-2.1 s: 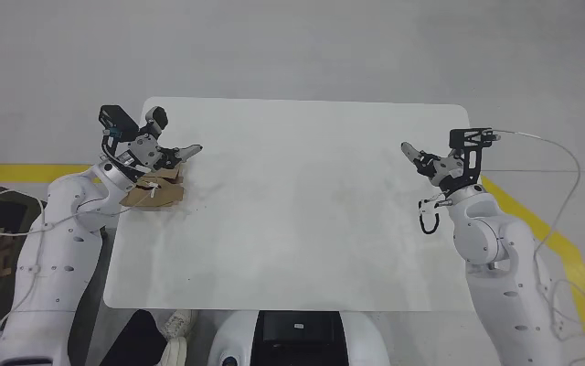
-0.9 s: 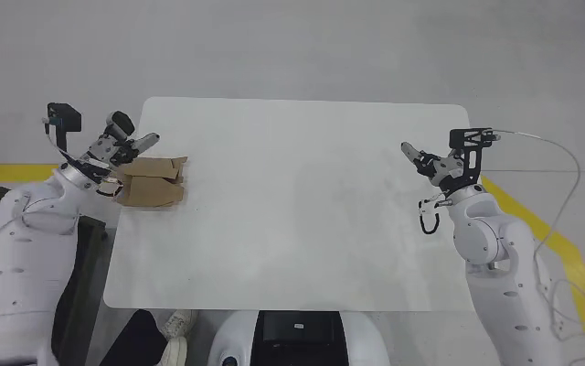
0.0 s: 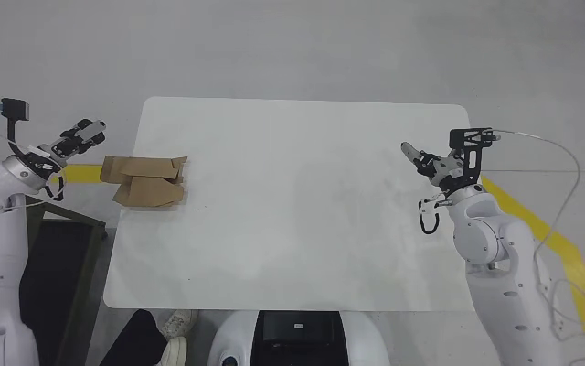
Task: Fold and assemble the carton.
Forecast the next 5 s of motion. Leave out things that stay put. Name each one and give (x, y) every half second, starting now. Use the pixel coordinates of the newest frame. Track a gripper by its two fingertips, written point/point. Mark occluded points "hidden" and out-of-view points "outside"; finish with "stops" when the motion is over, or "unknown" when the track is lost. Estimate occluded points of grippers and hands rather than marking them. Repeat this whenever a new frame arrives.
brown cardboard carton: (147, 180) (147, 180) (147, 180) (147, 180) (147, 180) (147, 180) (145, 174) (129, 145) (136, 94) (184, 108) (214, 125)
robot's left gripper: (97, 127)/(101, 123) (98, 129)/(102, 124) (78, 144)/(68, 119) (75, 160)/(71, 126) (93, 182)/(100, 147) (106, 189)/(112, 154) (114, 172)/(115, 164) (93, 133)/(93, 132) (94, 74)/(94, 73) (154, 60)/(154, 59) (193, 93)/(193, 92)

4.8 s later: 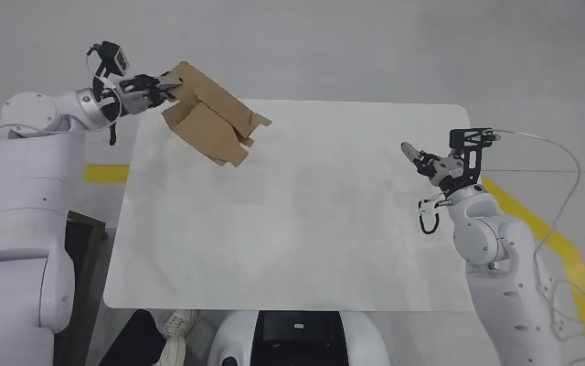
brown cardboard carton: (212, 116) (216, 138) (218, 146) (226, 160) (240, 183) (254, 206) (258, 213) (263, 221) (267, 232) stops
robot's left gripper: (183, 80)/(183, 80) (197, 101)/(197, 100) (197, 101)/(197, 100) (200, 103)/(200, 102) (232, 135)/(232, 135) (253, 157)/(253, 157) (260, 165)/(260, 165) (264, 169)/(264, 169) (274, 182)/(274, 182) stops
robot's right gripper: (400, 146)/(453, 142) (400, 146)/(453, 142) (400, 146)/(453, 142) (397, 148)/(449, 143) (350, 168)/(384, 154) (318, 197)/(329, 180) (306, 204)/(312, 188) (295, 219)/(300, 201) (280, 231)/(281, 212) (272, 226)/(271, 220) (268, 225)/(268, 224)

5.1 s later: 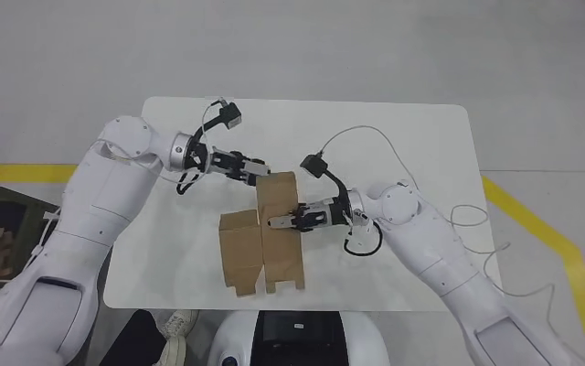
brown cardboard carton: (263, 234) (290, 192) (300, 176) (303, 170) (300, 165) (300, 161) (299, 160) (286, 178) (287, 198) (287, 202) (288, 205)
robot's left gripper: (265, 175)/(269, 171) (247, 159)/(248, 147) (248, 160)/(249, 146) (252, 160)/(255, 142) (261, 163)/(266, 140) (271, 156)/(273, 148) (269, 151)/(269, 151) (255, 166)/(255, 166) (259, 183)/(259, 183) (261, 186)/(261, 186) (262, 188)/(262, 187)
robot's right gripper: (269, 223)/(269, 223) (303, 171)/(303, 171) (310, 167)/(310, 167) (317, 157)/(317, 157) (313, 156)/(312, 156) (315, 153)/(315, 153) (328, 144)/(320, 155) (351, 159)/(336, 185) (339, 189)/(331, 201) (334, 191)/(325, 198) (323, 197)/(318, 201)

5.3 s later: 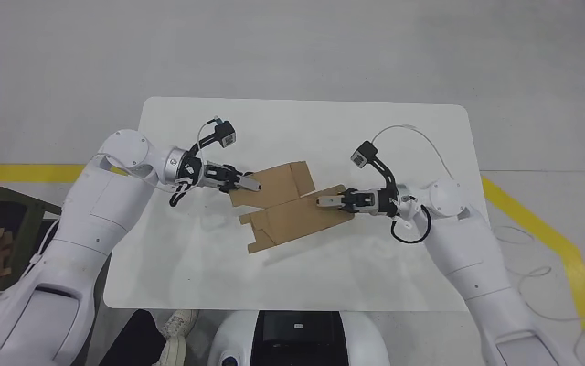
brown cardboard carton: (288, 206) (290, 201) (292, 196) (295, 191) (291, 193) (286, 197) (284, 199) (285, 199) (287, 197) (288, 194) (287, 191)
robot's left gripper: (262, 188)/(262, 188) (261, 189)/(261, 189) (256, 189)/(256, 175) (250, 187)/(246, 168) (248, 183)/(240, 165) (252, 181)/(243, 156) (252, 182)/(246, 157) (256, 185)/(259, 171) (259, 185)/(261, 180) (259, 182)/(259, 182) (258, 179)/(258, 179)
robot's right gripper: (318, 201)/(315, 205) (316, 204)/(316, 204) (320, 196)/(320, 197) (320, 194)/(320, 194) (317, 196)/(317, 196) (312, 200)/(312, 200) (309, 201)/(309, 201) (311, 201)/(311, 201) (312, 198)/(312, 198) (313, 197)/(313, 197) (330, 170)/(329, 179)

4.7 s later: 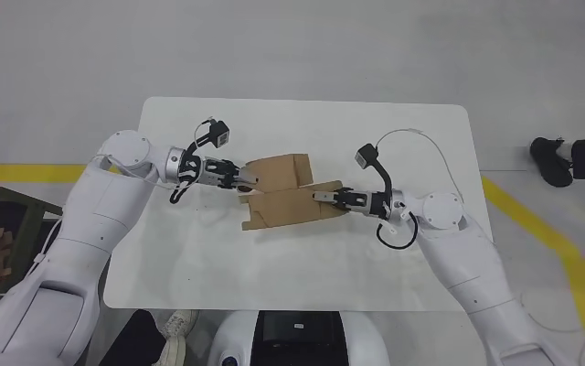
brown cardboard carton: (289, 193) (286, 190) (284, 189) (274, 193) (277, 199) (280, 200) (283, 201) (284, 201) (282, 199) stops
robot's left gripper: (259, 180)/(259, 180) (258, 181)/(258, 181) (258, 183)/(258, 182) (258, 184)/(258, 184) (261, 192)/(261, 192) (262, 195)/(262, 195) (261, 196)/(261, 196) (260, 196)/(260, 196) (259, 195)/(259, 195) (259, 196)/(259, 195) (250, 195)/(245, 188)
robot's right gripper: (313, 195)/(313, 196) (333, 170)/(327, 176) (339, 161)/(332, 164) (327, 176)/(314, 177) (305, 189)/(294, 192) (301, 192)/(286, 199) (308, 182)/(285, 192) (287, 187)/(281, 190) (279, 188)/(278, 188) stops

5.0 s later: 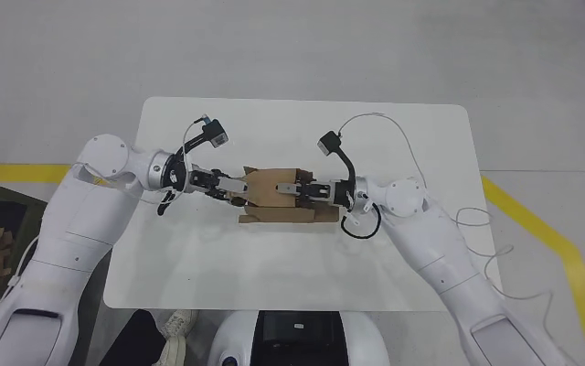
brown cardboard carton: (281, 196) (280, 199) (279, 201) (277, 203) (271, 218) (264, 229) (267, 215) (274, 194) (279, 181) (279, 175) (274, 172)
robot's left gripper: (250, 195)/(245, 188) (252, 200)/(239, 191) (259, 203)/(253, 197) (248, 190)/(234, 179) (243, 185)/(232, 171) (248, 191)/(236, 179) (240, 180)/(226, 166) (246, 190)/(234, 180) (250, 197)/(238, 190) (257, 205)/(245, 199) (261, 205)/(251, 198)
robot's right gripper: (276, 187)/(276, 187) (272, 190)/(272, 190) (269, 194)/(269, 194) (274, 190)/(274, 190) (267, 208)/(267, 208) (257, 222)/(257, 222) (265, 206)/(265, 206) (272, 186)/(272, 186) (281, 168)/(281, 168) (283, 162)/(283, 163) (275, 169)/(275, 169)

